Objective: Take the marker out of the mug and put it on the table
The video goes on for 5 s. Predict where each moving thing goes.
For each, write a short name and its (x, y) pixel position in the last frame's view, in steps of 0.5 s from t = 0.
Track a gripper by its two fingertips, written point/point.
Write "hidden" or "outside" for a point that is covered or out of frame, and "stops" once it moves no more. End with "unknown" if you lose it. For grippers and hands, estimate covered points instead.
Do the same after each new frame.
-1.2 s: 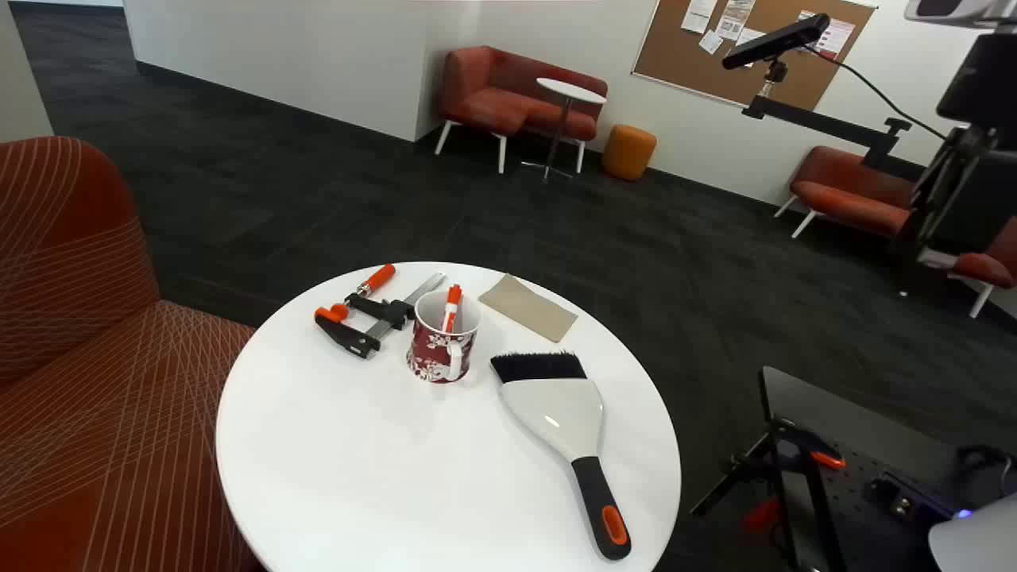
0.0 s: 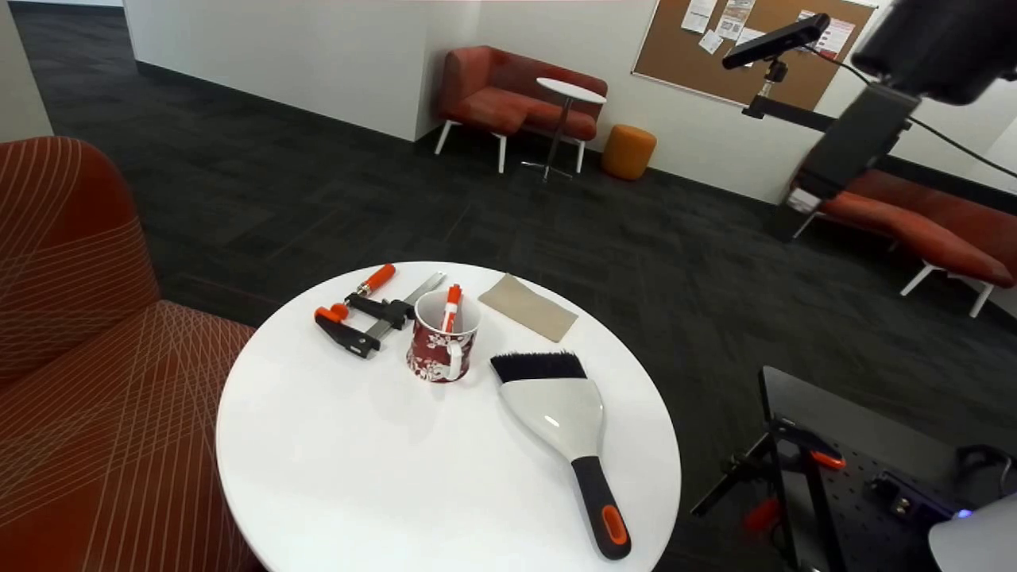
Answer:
red and white marker: (448, 324) (448, 324) (448, 324) (448, 324) (448, 324) (448, 324) (448, 324) (448, 324) (448, 324) (444, 316) (444, 287)
gripper: (786, 218)/(772, 235) (619, 213)/(557, 206) (527, 240)/(454, 229) (512, 246)/(440, 235) (517, 271)/(452, 265) (488, 290)/(457, 287) (473, 298)/(442, 296) (463, 311)/(437, 310) (463, 313)/(438, 312) (451, 312)/(438, 312) (449, 261)/(435, 260)

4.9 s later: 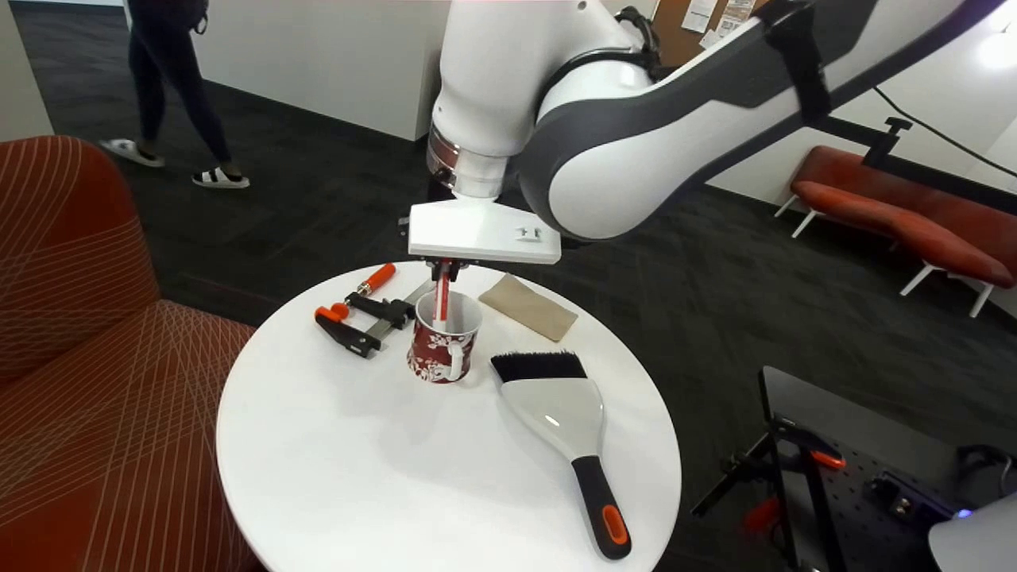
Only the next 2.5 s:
red and white marker: (442, 294) (448, 272) (445, 325) (436, 359) (425, 391) (414, 422)
gripper: (448, 277)/(435, 276) (455, 249)/(440, 248) (447, 293)/(432, 297) (417, 357)/(404, 365) (414, 386)/(402, 396) (419, 379)/(387, 406)

